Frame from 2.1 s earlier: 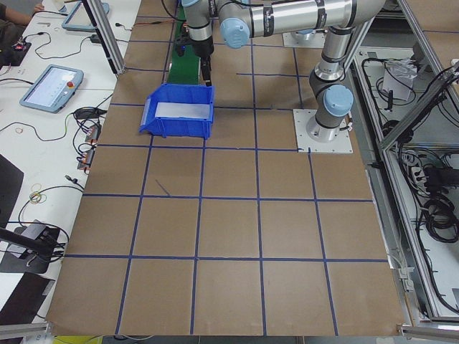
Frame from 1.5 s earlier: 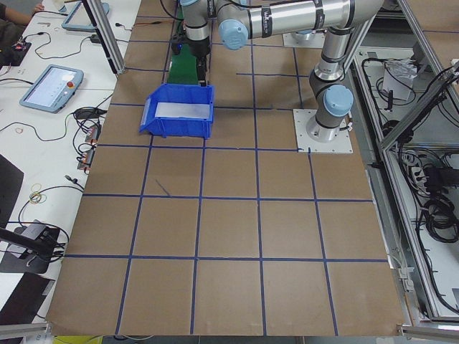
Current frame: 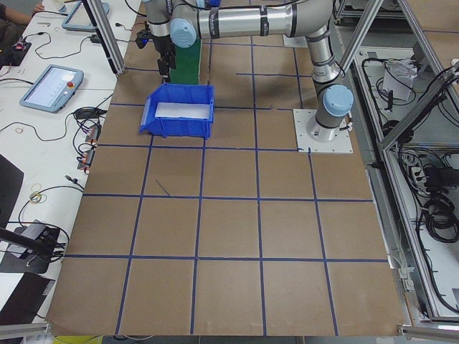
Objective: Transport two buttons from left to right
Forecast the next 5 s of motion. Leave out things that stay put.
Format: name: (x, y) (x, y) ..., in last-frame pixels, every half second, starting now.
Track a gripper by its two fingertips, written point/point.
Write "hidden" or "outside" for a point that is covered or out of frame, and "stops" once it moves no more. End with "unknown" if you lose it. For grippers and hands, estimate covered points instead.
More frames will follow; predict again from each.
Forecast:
robot's left gripper: (168, 82)/(173, 70) (164, 82)/(169, 69) (153, 85)/(159, 72) (152, 85)/(157, 72) (159, 74)/(165, 62) (174, 69)/(180, 58) (181, 67)/(186, 56) (180, 56)/(185, 45) (181, 47)/(186, 36) stops
robot's right gripper: (194, 8)/(180, 9) (194, 11)/(179, 10) (193, 13)/(179, 12) (194, 16)/(180, 16) (196, 18)/(181, 17) (192, 18)/(185, 18) (186, 1)/(181, 0) outside outside outside outside

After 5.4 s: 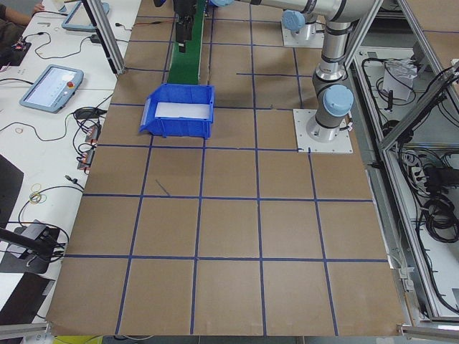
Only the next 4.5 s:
robot's left gripper: (183, 53)/(188, 41) (189, 65)/(194, 53) (196, 74)/(200, 61) (198, 73)/(201, 59) stops

